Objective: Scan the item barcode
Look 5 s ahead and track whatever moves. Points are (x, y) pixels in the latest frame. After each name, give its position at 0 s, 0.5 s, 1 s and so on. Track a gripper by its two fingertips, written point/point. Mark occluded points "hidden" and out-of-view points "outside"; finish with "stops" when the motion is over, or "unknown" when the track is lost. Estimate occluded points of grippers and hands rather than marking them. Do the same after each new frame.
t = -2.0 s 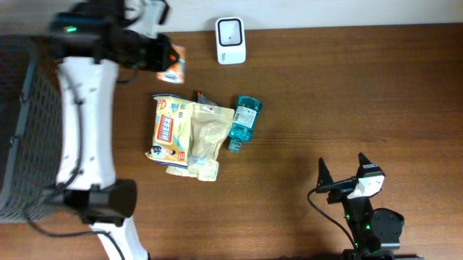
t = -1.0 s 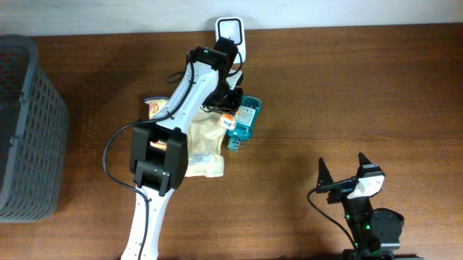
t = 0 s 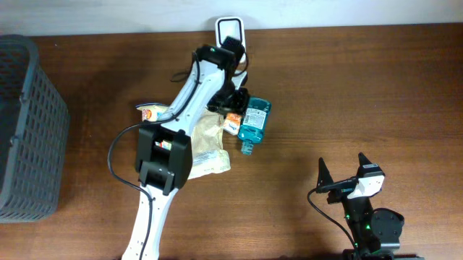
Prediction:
robot's left gripper: (226, 113)/(245, 116) (210, 81)/(244, 83) (185, 63)/(223, 67) (116, 69)/(153, 61) (111, 113)/(151, 105) (78, 127)/(116, 111) (71, 130)/(108, 112) stops
robot's right gripper: (321, 160)/(358, 156) (321, 160)/(358, 156) (321, 160)/(358, 156) (321, 160)/(358, 156) (305, 166)/(340, 151) (296, 178)/(333, 144) (284, 115)/(303, 96) (258, 103)/(289, 103) (238, 100)/(258, 103) (225, 108)/(244, 111) (231, 114)/(244, 117)

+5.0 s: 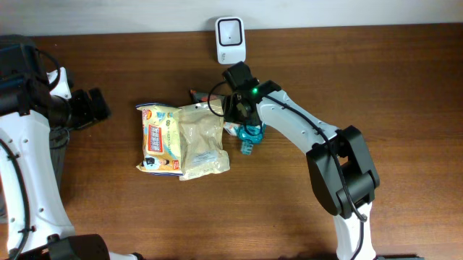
small orange and white pack: (234, 121) (235, 120) (237, 119) (239, 118) (240, 118) (245, 103) (235, 100) (238, 101) (258, 78) hidden hidden
teal mouthwash bottle: (254, 124) (261, 128) (268, 132) (273, 136) stops
robot's right gripper: (231, 114)/(244, 117) (249, 116)/(256, 118) (244, 119)/(256, 120) (239, 112)/(251, 116) (247, 116)/(247, 116) (252, 98)/(252, 98) (236, 94)/(236, 94) (239, 97)/(239, 97) (266, 36)/(266, 36) (247, 14)/(247, 14) (239, 26)/(239, 25)

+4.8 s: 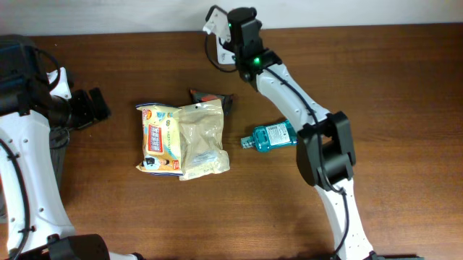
small orange and white pack: hidden hidden hidden (235, 7) hidden hidden hidden (459, 130) stops
robot's right gripper: (240, 21)/(240, 21) (239, 25)/(239, 24) (235, 22)/(235, 22) (255, 7)/(255, 6) (352, 22)/(352, 22) outside outside outside (374, 46)/(404, 59) (248, 96)/(278, 79) (186, 140)/(214, 125)

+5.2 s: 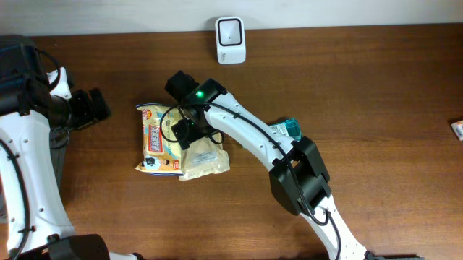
beige translucent pouch: (202, 139) (202, 140) (209, 140) (214, 140) (219, 141) (220, 141) (220, 140) (220, 140) (221, 139) (221, 141) (219, 145)
robot's right gripper: (185, 140)/(213, 128) (185, 151)/(214, 139) (204, 148)/(213, 145) (217, 134)/(231, 130) (200, 149)/(230, 141) (209, 151)/(226, 147) (215, 139)/(230, 136) (225, 108)/(248, 105) (199, 150)/(230, 144) (208, 149)/(225, 146) (216, 135)/(229, 133)

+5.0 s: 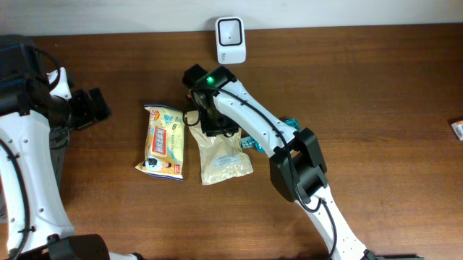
beige translucent pouch: (219, 145) (219, 146) (217, 147) (220, 124) (224, 64) (217, 25) (300, 46) (383, 67) (448, 89) (442, 109) (443, 107)
robot's right gripper: (215, 135)/(230, 133) (209, 153)/(229, 148) (218, 147)/(221, 147) (222, 134)/(223, 134) (228, 58)/(229, 58) (226, 20)/(226, 20) (256, 24)/(256, 24) (411, 36)/(411, 36) outside outside outside

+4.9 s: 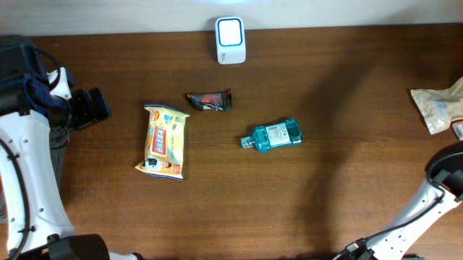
black and red snack packet: (210, 101) (210, 101) (210, 101) (210, 101) (210, 101) (210, 101) (210, 109) (210, 120) (210, 123) (212, 122) (215, 120)
robot's right gripper: outside (327, 23)/(358, 31) (218, 88)/(238, 67) (208, 106)/(224, 85) (205, 126)/(223, 114) (200, 92)/(218, 74) (193, 112)/(210, 94) (188, 124)/(209, 107) (206, 128)/(220, 112) (206, 129)/(216, 116) (206, 121)/(215, 114)

